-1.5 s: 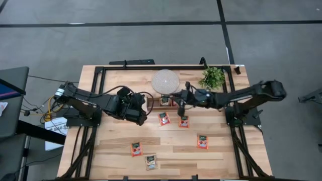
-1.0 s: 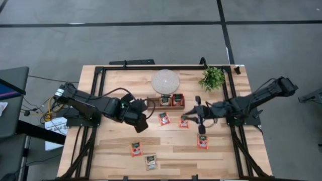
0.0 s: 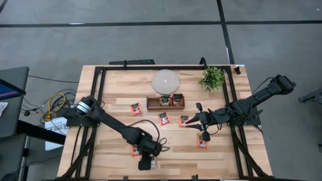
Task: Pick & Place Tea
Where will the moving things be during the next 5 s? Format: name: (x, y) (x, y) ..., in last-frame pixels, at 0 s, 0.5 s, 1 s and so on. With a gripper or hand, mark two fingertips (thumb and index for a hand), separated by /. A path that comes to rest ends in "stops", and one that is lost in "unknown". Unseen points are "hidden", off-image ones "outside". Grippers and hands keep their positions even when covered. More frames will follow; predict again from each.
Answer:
beige tea packet: (151, 162) hidden hidden hidden hidden hidden hidden hidden hidden (170, 114) (170, 114)
robot's left gripper: (150, 156)/(150, 162) (153, 158)/(153, 164) (152, 152)/(151, 158) (154, 142)/(153, 148) (156, 137)/(156, 143) (155, 138)/(155, 144) (154, 141)/(153, 143) (156, 129)/(156, 130) (165, 116)/(165, 116) (168, 111)/(168, 111) (168, 110)/(168, 110)
robot's right gripper: (186, 127)/(185, 124) (186, 125)/(185, 122) (184, 121)/(184, 118) (183, 116)/(183, 114) (183, 116)/(183, 114) (184, 117)/(184, 114) (184, 117)/(184, 114) (184, 117)/(184, 114) (181, 118)/(181, 115) (174, 117)/(174, 111) (168, 115)/(168, 110)

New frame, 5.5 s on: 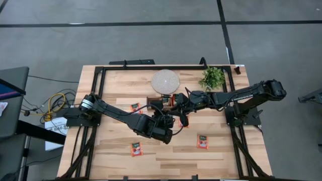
beige tea packet: (170, 114) (170, 113) (169, 110) (166, 104) (164, 100) stops
robot's left gripper: (168, 110)/(168, 110) (167, 109)/(168, 109) (159, 100)/(159, 103) (146, 103)/(148, 108) (139, 105)/(142, 110) (133, 109)/(137, 113) stops
robot's right gripper: (168, 114)/(168, 112) (168, 113)/(168, 113) (171, 108)/(171, 108) (165, 106)/(165, 106) (164, 98)/(164, 98) (166, 97)/(166, 97) (166, 100)/(166, 100) stops

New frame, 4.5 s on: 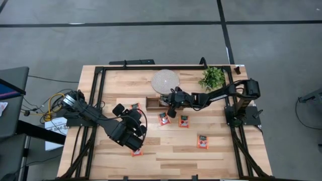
robot's right gripper: (164, 101)/(164, 101) (164, 101)/(164, 101) (164, 102)/(165, 99) (167, 97)/(167, 95) (166, 104)/(166, 104) (166, 103)/(166, 103) (166, 106)/(166, 106) (164, 105)/(164, 105) (165, 103)/(165, 103) stops

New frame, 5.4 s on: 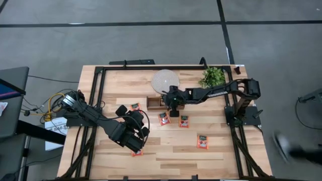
human hand on the left: outside (261, 78)/(261, 83) (175, 25)/(175, 30) (125, 33)/(127, 37) (61, 29)/(64, 33) outside outside outside outside outside outside
robot's right gripper: (165, 102)/(165, 102) (166, 101)/(166, 101) (165, 104)/(165, 104) (165, 103)/(165, 103) (165, 102)/(165, 102) (167, 103)/(167, 103) (178, 93)/(178, 93) (198, 113)/(198, 113) (208, 133)/(208, 132) (209, 140)/(209, 135) (208, 138)/(208, 133)

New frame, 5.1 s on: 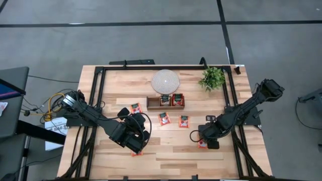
orange tea packet: (203, 141) (203, 141) (202, 140) (201, 139) (196, 129) (181, 121) (179, 118) stops
robot's left gripper: (140, 116)/(143, 120) (140, 116)/(143, 120) (140, 116)/(143, 120) (140, 116)/(143, 121) (145, 118)/(148, 122) (167, 113)/(170, 118) (177, 112)/(178, 118) (178, 112)/(179, 118) (179, 112)/(180, 118) (177, 111)/(179, 116) (176, 112)/(177, 117)
robot's right gripper: (208, 138)/(207, 133) (204, 138)/(204, 133) (203, 136)/(203, 135) (203, 134)/(203, 134) (200, 128)/(200, 128) (187, 119)/(187, 119) (185, 116)/(185, 116) stops

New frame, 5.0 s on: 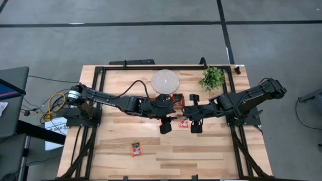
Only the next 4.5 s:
orange tea packet: (178, 117) (177, 117) (176, 117) (175, 117) (173, 113) (164, 101) (156, 96) stops
robot's left gripper: (176, 112)/(177, 117) (177, 112)/(178, 117) (178, 113)/(178, 114) (178, 112)/(178, 112) (175, 111)/(175, 111) (162, 96)/(162, 96) (155, 93)/(155, 93) stops
robot's right gripper: (184, 115)/(184, 115) (181, 115)/(181, 115) (181, 115)/(181, 115) (180, 115)/(180, 115) (182, 116)/(182, 113) (190, 115)/(190, 110) (192, 115)/(192, 111) (191, 116)/(191, 111) (190, 113)/(190, 109) (190, 113)/(190, 108)

